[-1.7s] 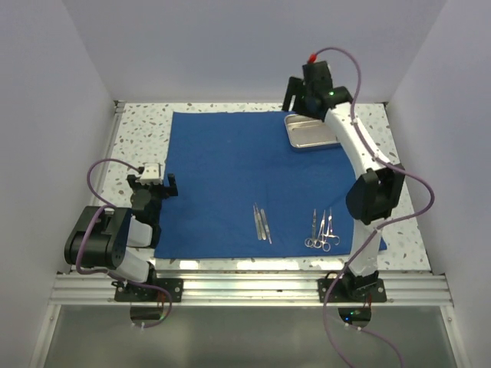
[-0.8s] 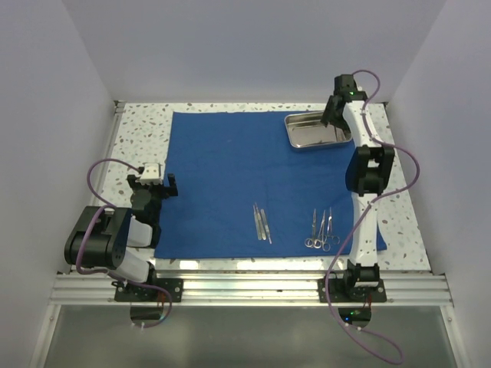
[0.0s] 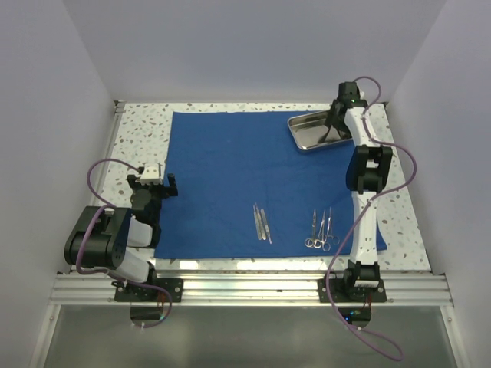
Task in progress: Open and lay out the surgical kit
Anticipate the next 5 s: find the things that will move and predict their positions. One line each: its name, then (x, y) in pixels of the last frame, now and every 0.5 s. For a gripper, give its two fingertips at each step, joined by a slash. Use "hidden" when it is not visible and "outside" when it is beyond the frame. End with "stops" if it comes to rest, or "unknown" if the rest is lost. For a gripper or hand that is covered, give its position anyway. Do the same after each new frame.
steel tray: (321, 130) (321, 123) (319, 119) (304, 119) stops
broad steel tweezers: (328, 132) (336, 127) (338, 124) (311, 123) (302, 122) (301, 122) (304, 123) (304, 121) (306, 104) (240, 144) (211, 189)
slim steel tweezers: (328, 132) (336, 127) (338, 124) (311, 123) (302, 122) (301, 122) (304, 123) (304, 121) (306, 104) (240, 144) (211, 189)
fine steel tweezers: (339, 131) hidden hidden (321, 127) stops
robot's right gripper: (331, 128)/(346, 134) (340, 125)/(345, 126) (338, 124)/(340, 125) (312, 124)/(314, 124) (319, 106)/(319, 106) (300, 124)/(312, 127) (304, 127)/(304, 127) (305, 125)/(305, 125) (309, 100)/(309, 100) (250, 136)/(250, 136) (218, 197)/(218, 197)

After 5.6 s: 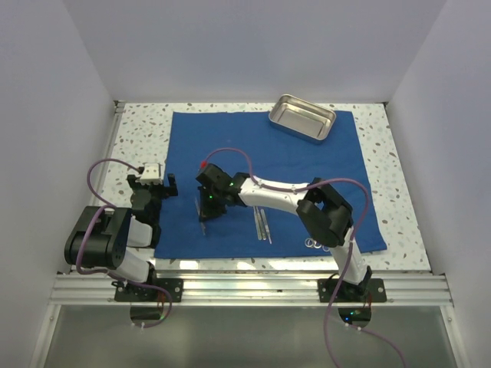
broad steel tweezers: (200, 217) (214, 226) stops
slim steel tweezers: (200, 216) (213, 225) (213, 226) (213, 226) (213, 226) (211, 225) (199, 212) (187, 198) (191, 206) (202, 225) (205, 229)
robot's right gripper: (201, 219)/(201, 219) (215, 228)/(215, 228) (216, 234)/(224, 231) (222, 231)/(227, 229) (219, 232)/(228, 228) (216, 234)/(223, 231) (219, 234)/(219, 234) (202, 215)/(202, 215) (210, 235)/(210, 235) (198, 225)/(214, 220) (273, 112)/(289, 115)

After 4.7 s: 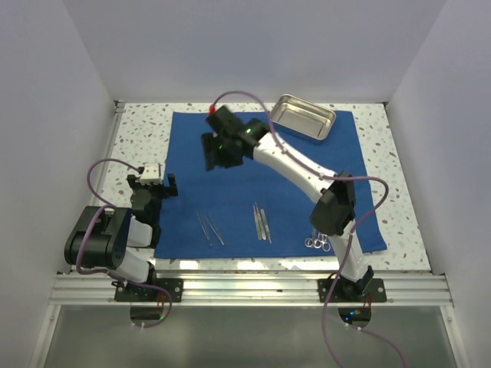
robot's right gripper: (209, 168)/(226, 165) (300, 115)/(313, 119) (314, 124)/(325, 127) (322, 113)/(332, 117) (317, 104)/(325, 108) (313, 118)/(321, 122) (314, 119)/(323, 123) (318, 106)/(327, 110) (318, 115)/(327, 118) (317, 126)/(326, 128) (324, 127)/(329, 128)

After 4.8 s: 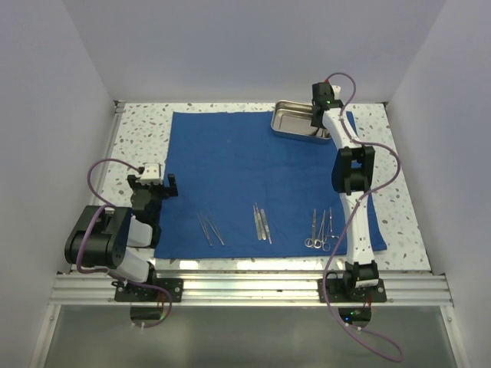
fine steel tweezers: (323, 127) (325, 127) (325, 127) (325, 126) (324, 125) (321, 124) (303, 118) (264, 176) (233, 218) (220, 228) (218, 226)
robot's right gripper: (321, 126)/(330, 128) (325, 129)/(329, 130) (325, 129)/(329, 130) (324, 128)/(326, 128) (324, 127)/(324, 127) (322, 124)/(322, 124) (302, 116)/(302, 116) (245, 191)/(245, 191) (222, 216)/(222, 216) (222, 228)/(222, 228) (208, 225)/(228, 217)

